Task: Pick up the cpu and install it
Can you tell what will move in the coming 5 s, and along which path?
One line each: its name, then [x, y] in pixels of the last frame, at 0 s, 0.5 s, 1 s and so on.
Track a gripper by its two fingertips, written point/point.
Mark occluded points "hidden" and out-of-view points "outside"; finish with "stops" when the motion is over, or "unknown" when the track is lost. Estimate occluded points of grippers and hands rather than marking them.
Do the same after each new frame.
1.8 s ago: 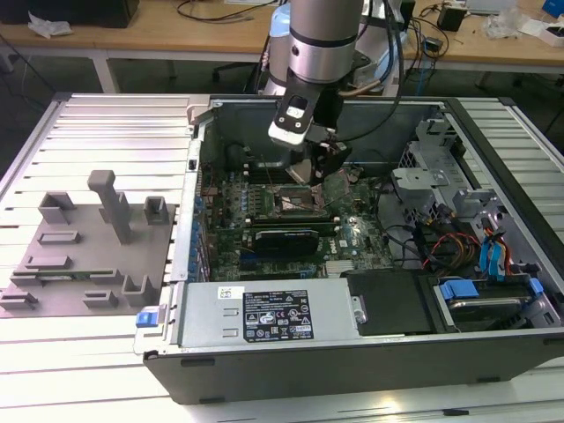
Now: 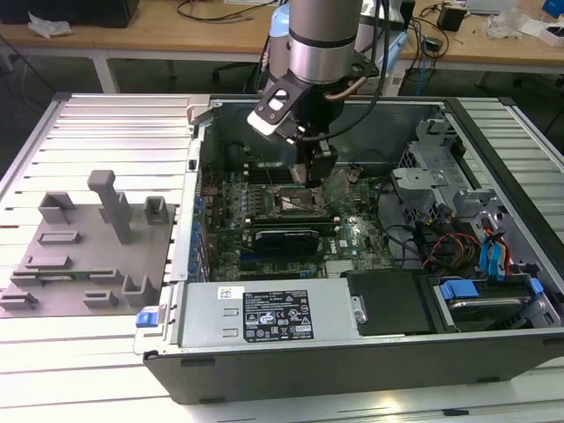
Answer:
silver square CPU chip: [302, 174] [301, 176] [300, 178] [299, 181] [299, 185] [298, 188] [297, 190] stops
gripper: [311, 187]/[303, 167] [310, 187]/[304, 168] [308, 191]/[303, 171] [305, 194]/[301, 174] [304, 199]/[299, 179] [303, 201]/[299, 182] [301, 203]/[297, 184] stops

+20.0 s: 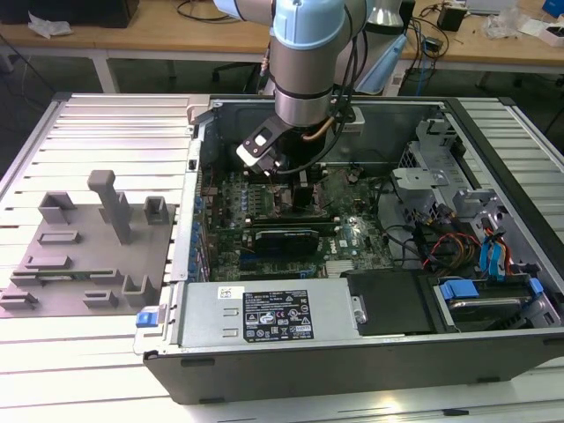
gripper: [297, 211]/[294, 191] [297, 211]/[294, 190] [298, 212]/[294, 188] [298, 212]/[294, 188] [297, 208]/[295, 194] [296, 201]/[296, 200] stops

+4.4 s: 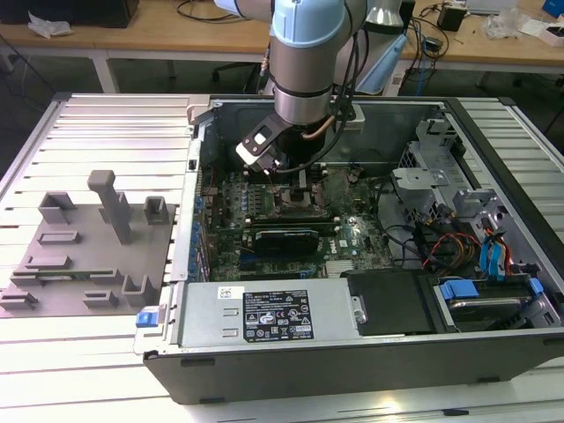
gripper: [296, 199]/[296, 199] [296, 200]/[296, 200] [296, 200]/[296, 200] [296, 197]/[296, 197] [297, 191]/[297, 191] [298, 182]/[298, 182] [299, 177]/[299, 177] [299, 177]/[299, 177] [299, 177]/[299, 177] [299, 176]/[299, 176] [300, 168]/[300, 168]

